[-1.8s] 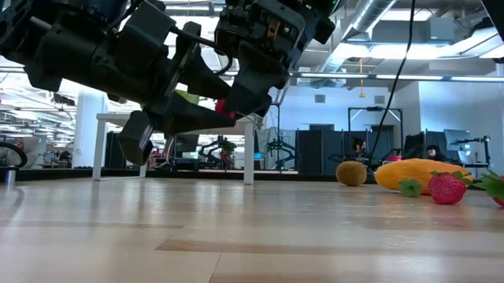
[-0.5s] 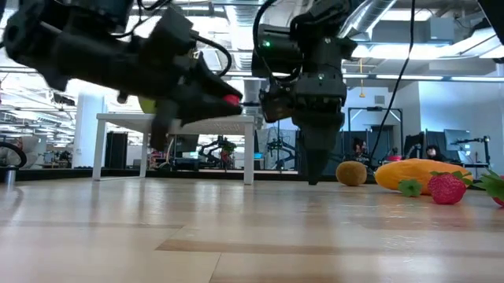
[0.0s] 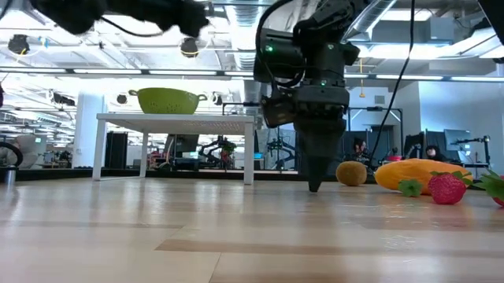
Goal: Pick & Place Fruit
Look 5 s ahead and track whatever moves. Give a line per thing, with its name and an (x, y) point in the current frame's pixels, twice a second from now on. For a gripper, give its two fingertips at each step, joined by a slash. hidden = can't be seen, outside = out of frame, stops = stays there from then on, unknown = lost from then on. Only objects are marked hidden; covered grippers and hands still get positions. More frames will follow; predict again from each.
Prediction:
round red toy strawberry: (448, 188) (448, 188) (448, 188) (448, 188) (448, 188) (448, 188) (448, 188) (448, 188) (448, 188) (447, 188) (422, 188)
robot's left gripper: (202, 20)/(209, 23) (172, 54)/(179, 56) (171, 74)/(179, 78) (166, 62)/(180, 68) (209, 34)/(209, 29) (229, 72)/(224, 72) stops
robot's right gripper: (312, 186)/(312, 192) (303, 184)/(304, 191) (299, 183)/(300, 190) (289, 170)/(292, 177) (320, 110)/(324, 113) (371, 91)/(371, 95) (433, 138)/(427, 136) (443, 172)/(432, 161) (455, 207)/(442, 195) (451, 211)/(440, 203) (447, 212)/(437, 204)

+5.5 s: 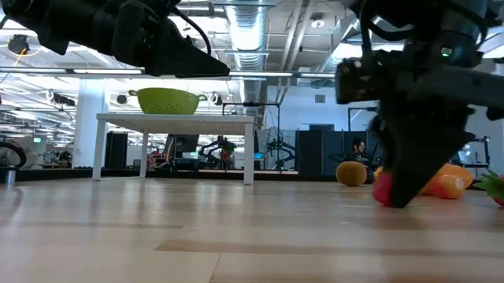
round red toy strawberry: (391, 189) (308, 141) (255, 100) (223, 62) (209, 46) (207, 46) (205, 44) (205, 42) (206, 43) hidden hidden
robot's left gripper: (228, 72)/(225, 70) (226, 68)/(215, 58) (224, 64)/(209, 55) (212, 49)/(201, 75) (214, 32)/(206, 62) (222, 35)/(217, 61) (221, 38)/(217, 57) (221, 36)/(217, 56) (218, 42)/(216, 59) (188, 39)/(191, 51) (155, 33)/(165, 38)
robot's right gripper: (397, 206)/(389, 203) (304, 153)/(299, 157) (240, 94)/(238, 103) (206, 51)/(208, 65) (197, 43)/(199, 57) (196, 45)/(199, 58) (195, 44)/(198, 58) (195, 43)/(200, 62) (232, 95)/(237, 109) (258, 126)/(262, 136) (254, 122)/(258, 132)

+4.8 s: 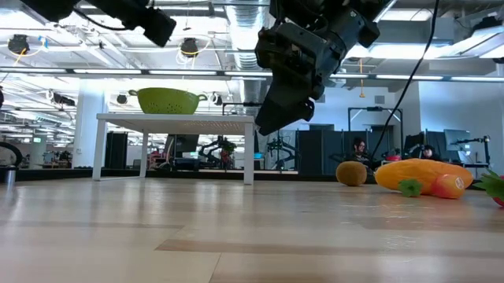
small stemmed toy strawberry: (410, 188) (410, 188) (410, 188) (410, 188) (410, 188) (410, 188) (410, 188) (410, 188) (410, 188) (411, 188) (422, 189)
robot's left gripper: (162, 27)/(170, 33) (158, 51)/(167, 57) (157, 62)/(169, 73) (169, 54)/(181, 65) (203, 10)/(208, 8) (189, 34)/(178, 27) (174, 80)/(165, 75) (181, 81)/(175, 76) stops
robot's right gripper: (257, 125)/(260, 134) (254, 122)/(257, 132) (254, 123)/(257, 132) (260, 127)/(263, 135) (245, 112)/(247, 121) (212, 74)/(216, 84) (320, 139)/(322, 141) (398, 162)/(398, 160) (414, 186)/(400, 176) (391, 198)/(379, 190) (393, 201)/(392, 201)

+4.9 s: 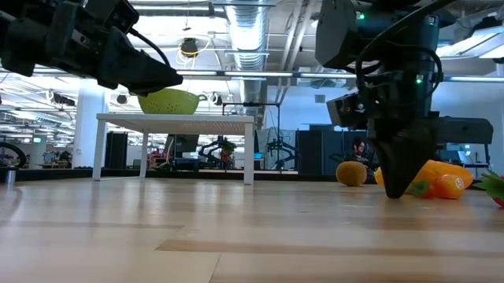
small stemmed toy strawberry: (422, 189) (421, 189) (293, 66) (243, 48) (208, 50) (190, 49) (189, 48) (189, 48) (190, 45) (188, 47) hidden
robot's left gripper: (182, 81)/(177, 76) (183, 78)/(178, 73) (190, 72)/(185, 74) (200, 50)/(195, 40) (200, 49)/(195, 39) (199, 50)/(195, 41) (198, 48)/(197, 45) (198, 48)/(197, 45) (199, 48)/(198, 45) (190, 39)/(194, 38) (176, 64)/(181, 64)
robot's right gripper: (396, 203)/(395, 203) (384, 199)/(384, 198) (251, 40)/(251, 40) (221, 25)/(221, 25) (201, 23)/(201, 23) (177, 22)/(177, 22) (177, 22)/(177, 22) (177, 21)/(177, 21) (214, 36)/(217, 42) (260, 88)/(263, 96) (263, 96)/(266, 101)

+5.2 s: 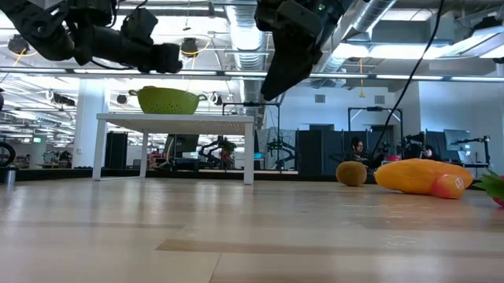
large leafy toy strawberry: (496, 189) (496, 189) (496, 189) (496, 189) (496, 189) (496, 189) (497, 189) (497, 189) (495, 189) (408, 165) (319, 110)
robot's left gripper: (177, 65)/(181, 66) (174, 64)/(184, 67) (181, 60)/(193, 59) (201, 34)/(195, 21) (200, 51)/(192, 40) (206, 70)/(198, 60) (206, 68)/(199, 59) (207, 67)/(199, 57) (207, 66)/(199, 56) (207, 66)/(200, 57) (201, 54)/(187, 45)
robot's right gripper: (263, 96)/(265, 101) (263, 96)/(265, 101) (272, 102)/(274, 106) (364, 118)/(362, 120) (478, 147)/(468, 142) outside/(495, 168) outside outside outside (446, 201)/(435, 202) (289, 93)/(284, 106)

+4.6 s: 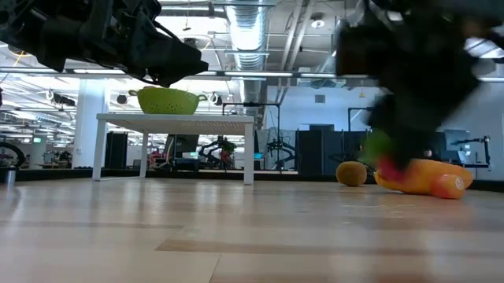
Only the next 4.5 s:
large leafy toy strawberry: (388, 159) (302, 98) (247, 59) (242, 53) (239, 50) (239, 50) (239, 50) (226, 35) (196, 42) (178, 72)
robot's left gripper: (207, 67)/(201, 57) (197, 46)/(182, 42) (212, 19)/(203, 12) (246, 26)/(239, 19) (250, 36)/(247, 28) (248, 27)/(247, 25) (248, 25)/(248, 25) (239, 22)/(239, 21) (200, 21)/(200, 21) (184, 66)/(184, 66)
robot's right gripper: (400, 175)/(390, 181) (270, 82)/(268, 94) (235, 58)/(235, 69) (232, 54)/(231, 65) (231, 50)/(230, 62) (231, 50)/(230, 62) (231, 48)/(230, 63) (266, 91)/(267, 111) stops

